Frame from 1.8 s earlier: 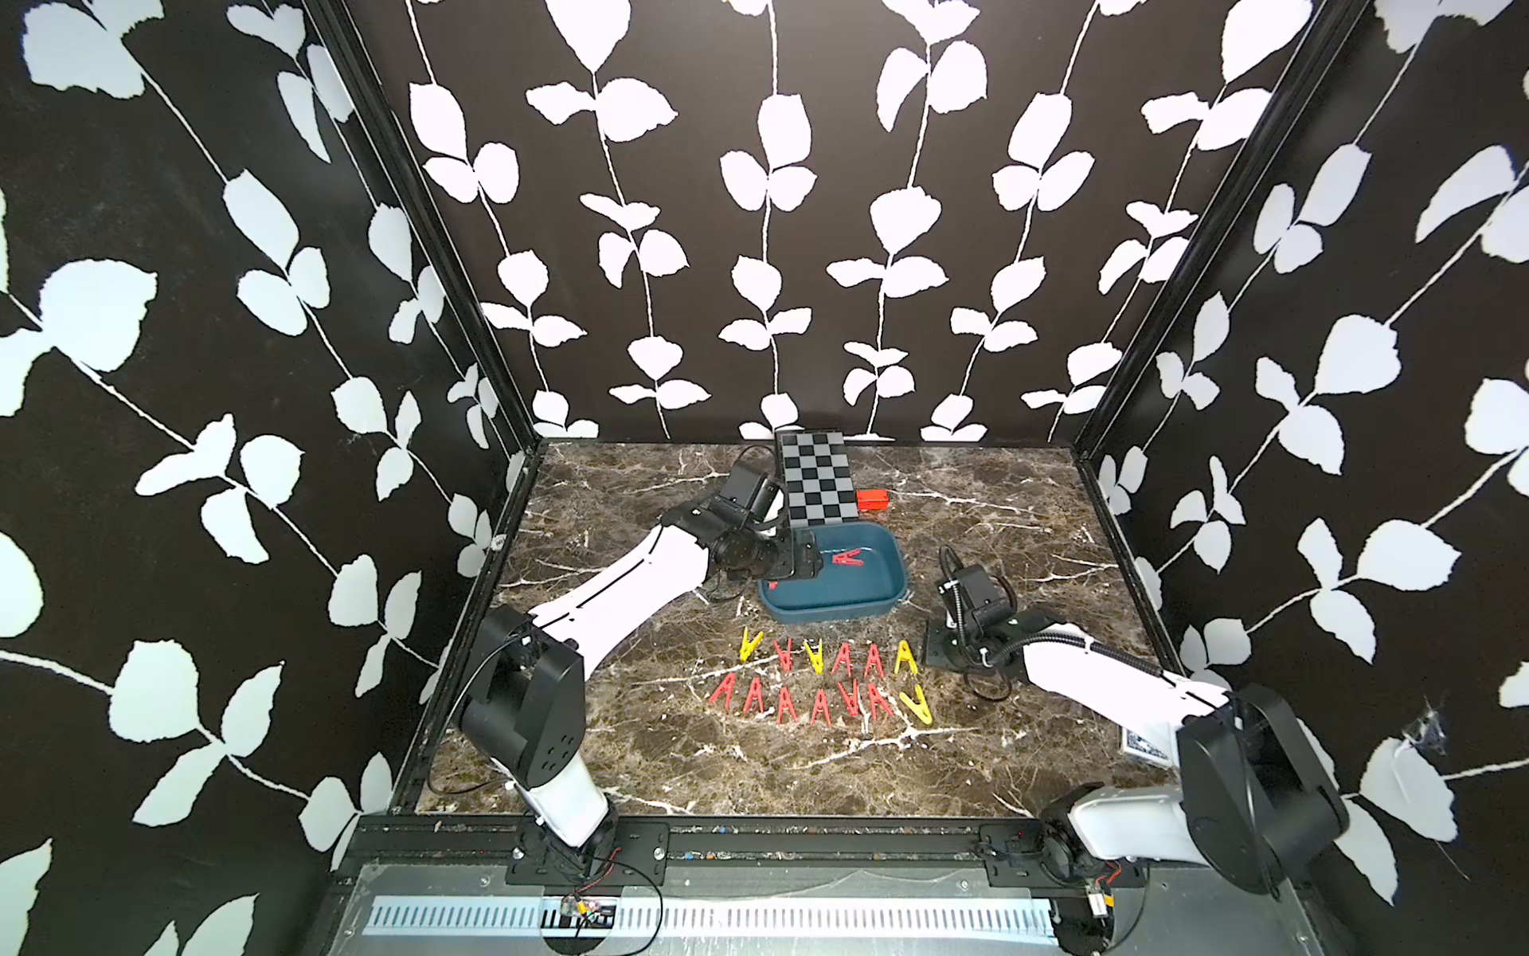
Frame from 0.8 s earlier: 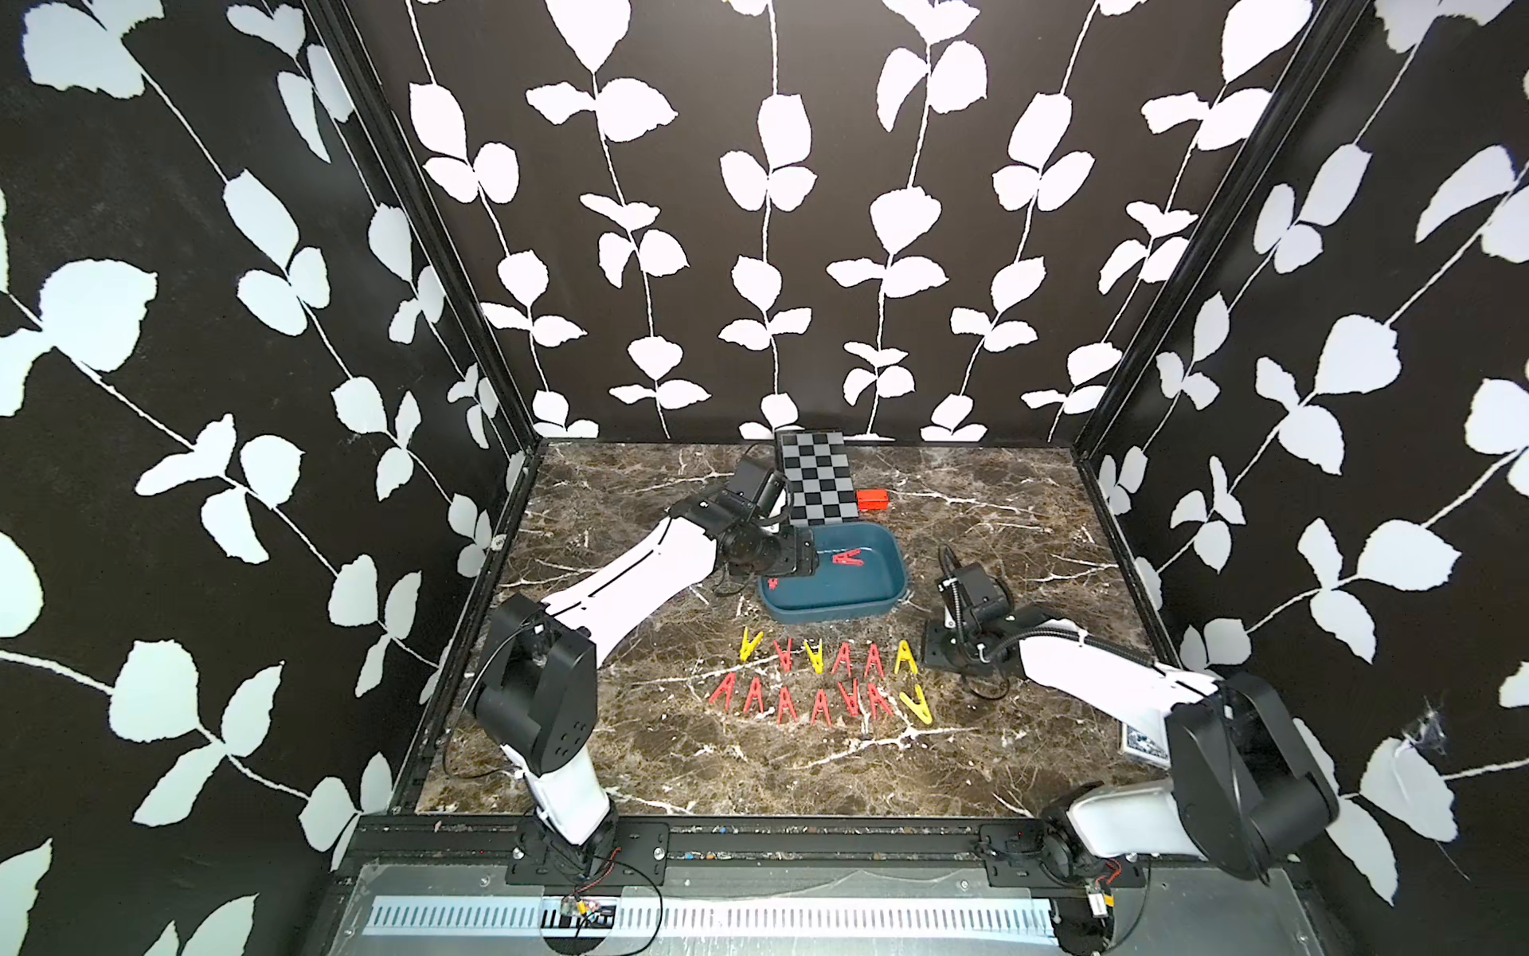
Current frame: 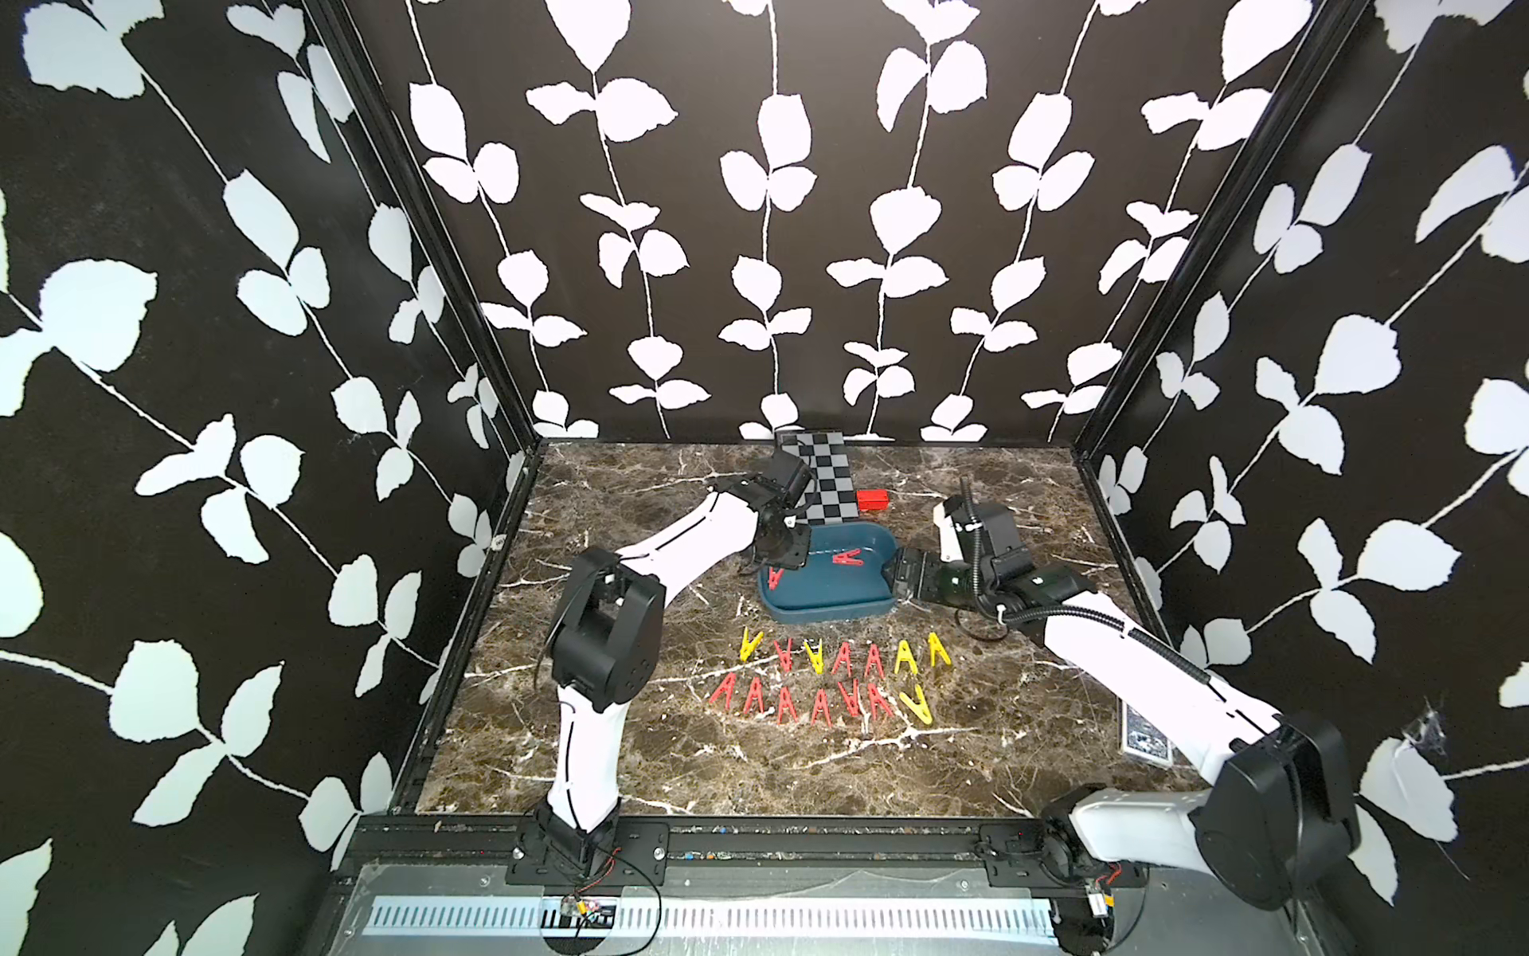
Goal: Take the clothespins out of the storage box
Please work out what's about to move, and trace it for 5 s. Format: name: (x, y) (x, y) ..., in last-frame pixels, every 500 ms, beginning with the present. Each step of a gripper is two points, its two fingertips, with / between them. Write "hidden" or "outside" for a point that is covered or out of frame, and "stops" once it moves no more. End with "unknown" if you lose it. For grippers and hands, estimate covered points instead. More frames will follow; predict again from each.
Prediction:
red clothespin: (774, 576) (774, 578) (774, 580) (774, 573) (747, 583) (718, 618) (718, 645) stops
left gripper: (791, 571)/(769, 564) (789, 575)/(767, 568) (783, 578)/(769, 573) (781, 571)/(771, 566) (755, 580)/(743, 576) (723, 616)/(713, 613) (722, 641)/(713, 639) (727, 647)/(716, 645) (734, 629)/(710, 627) (758, 601)/(745, 581) (775, 585)/(775, 555)
right gripper: (894, 586)/(894, 562) (890, 584)/(890, 560) (889, 583)/(889, 559) (883, 583)/(883, 559) (851, 576)/(849, 552) (824, 570)/(822, 548) (818, 571)/(817, 547) (819, 573)/(817, 549) (815, 574)/(813, 550) (822, 575)/(817, 553) (835, 577)/(826, 559)

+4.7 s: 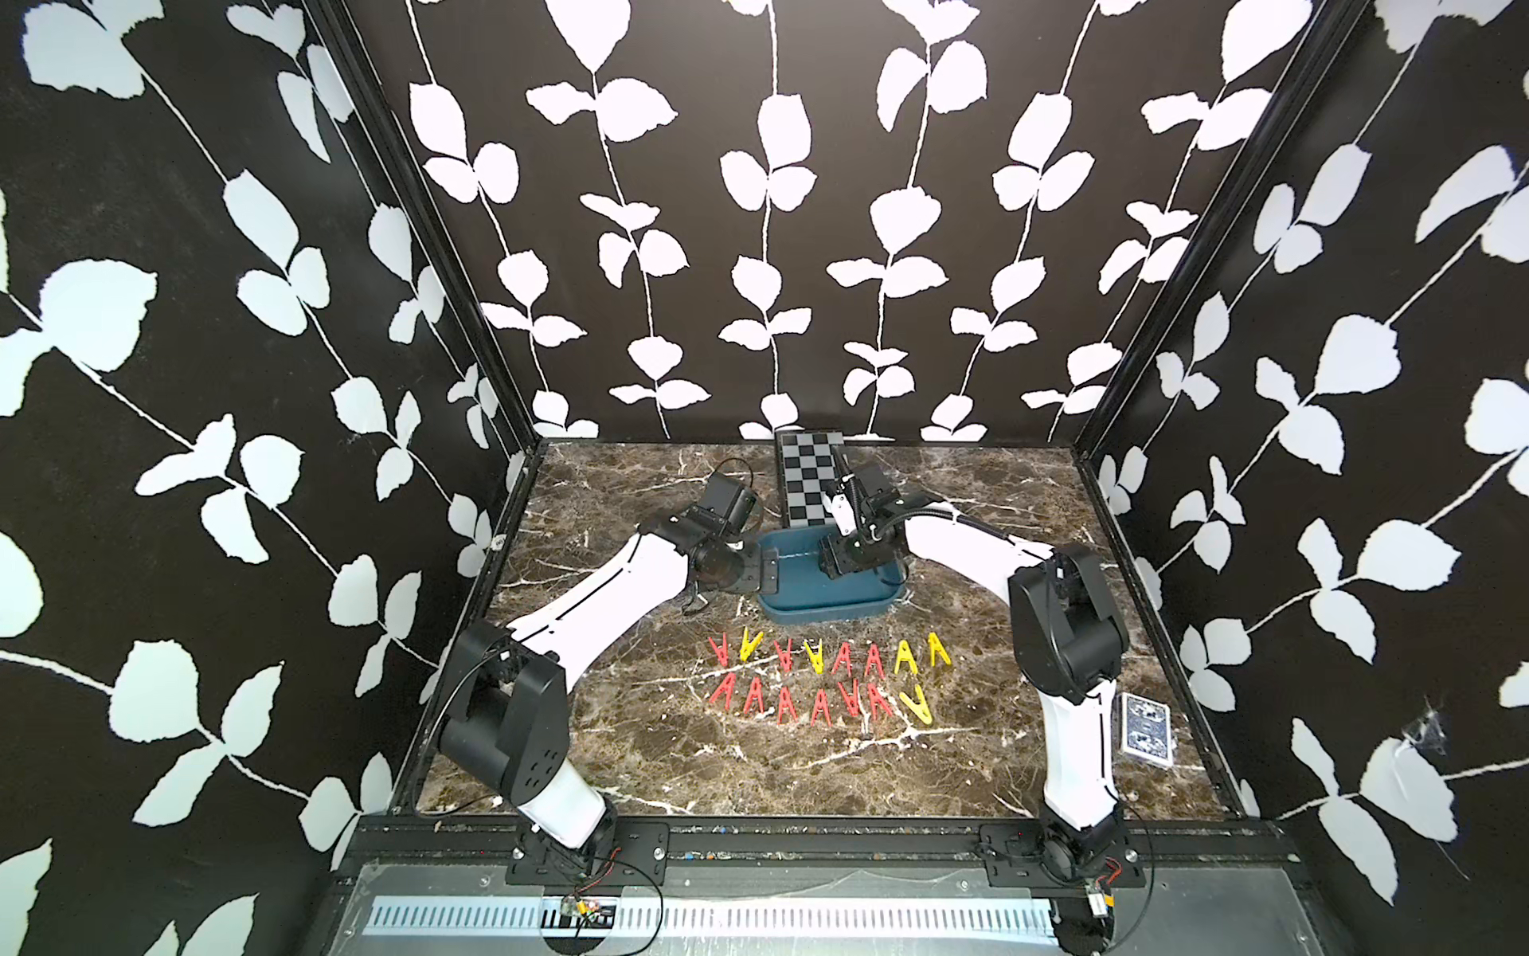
left gripper: (772, 590)/(772, 559) (776, 581)/(776, 552) (774, 581)/(774, 552) (774, 581)/(774, 552) (774, 583)/(774, 552) (773, 585)/(773, 554) (773, 587)/(773, 556) (782, 585)/(782, 554) (800, 577)/(800, 548) stops
right gripper: (829, 576)/(822, 554) (839, 578)/(829, 562) (839, 578)/(829, 562) (835, 573)/(825, 556) (832, 579)/(822, 564) (838, 582)/(829, 566) (840, 581)/(830, 564) (854, 587)/(845, 569) (895, 620)/(890, 602) (925, 666)/(922, 649) (931, 687)/(929, 669)

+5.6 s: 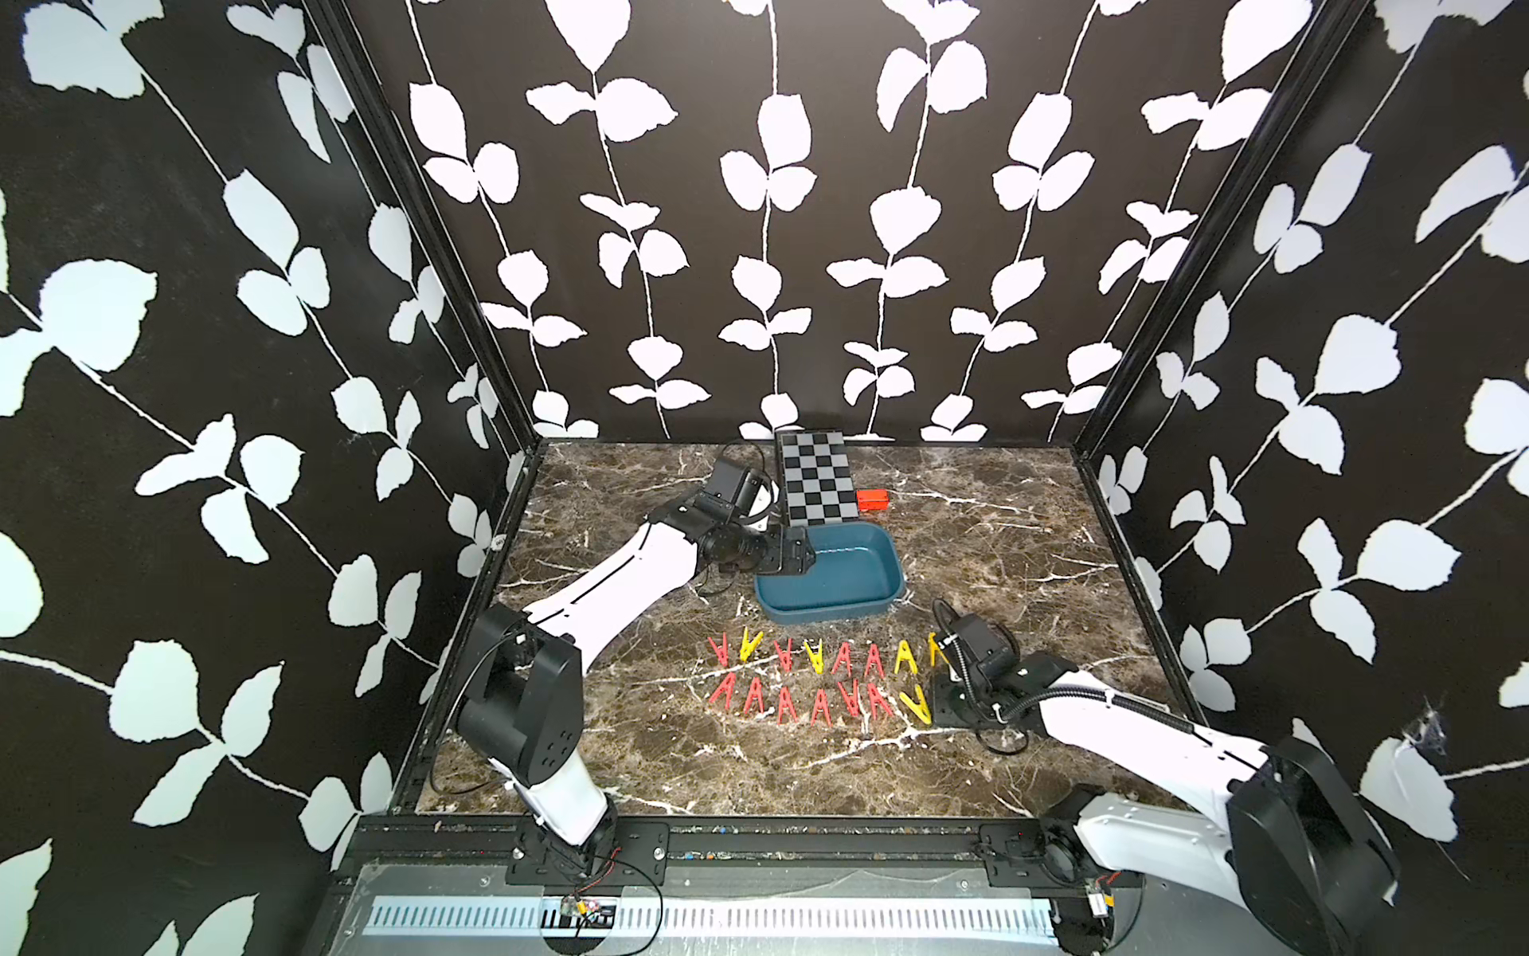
red clothespin: (874, 660) (874, 660) (874, 660) (876, 680) (878, 703) (879, 722) stops
red clothespin: (879, 703) (879, 703) (879, 703) (880, 724) (881, 748) (882, 767) stops
left gripper: (810, 571)/(810, 543) (793, 579)/(793, 550) (774, 588)/(774, 559) (767, 584)/(770, 558) (759, 580)/(766, 558) (752, 576)/(761, 557) (753, 577)/(759, 558) (765, 581)/(765, 558) (747, 571)/(747, 542) (659, 573)/(659, 545) (623, 593)/(623, 568)
right gripper: (939, 712)/(937, 693) (920, 670)/(918, 642) (884, 607)/(884, 581) (876, 600)/(876, 575) (872, 597)/(872, 572) (870, 595)/(870, 569) (871, 596)/(871, 570) (880, 603)/(880, 576) (913, 615)/(913, 585) (960, 617)/(958, 588) (987, 608)/(985, 578)

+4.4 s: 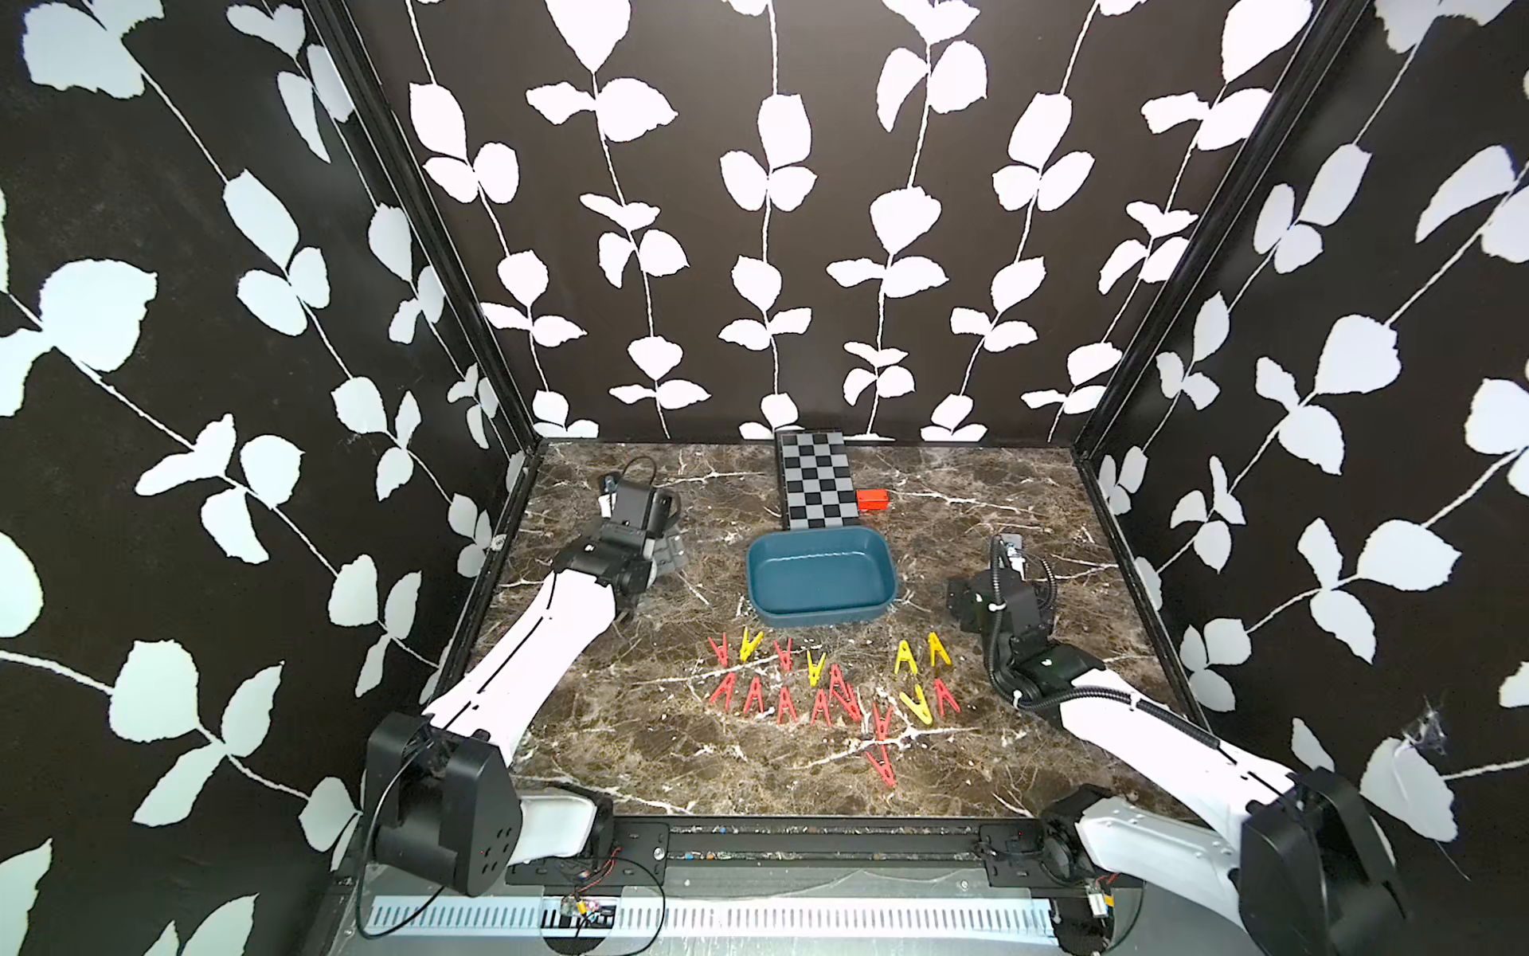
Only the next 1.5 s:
left gripper: (669, 569)/(669, 540) (621, 590)/(621, 566) (631, 602)/(628, 574) (647, 606)/(646, 576)
right gripper: (953, 619)/(951, 590) (987, 607)/(984, 578) stops

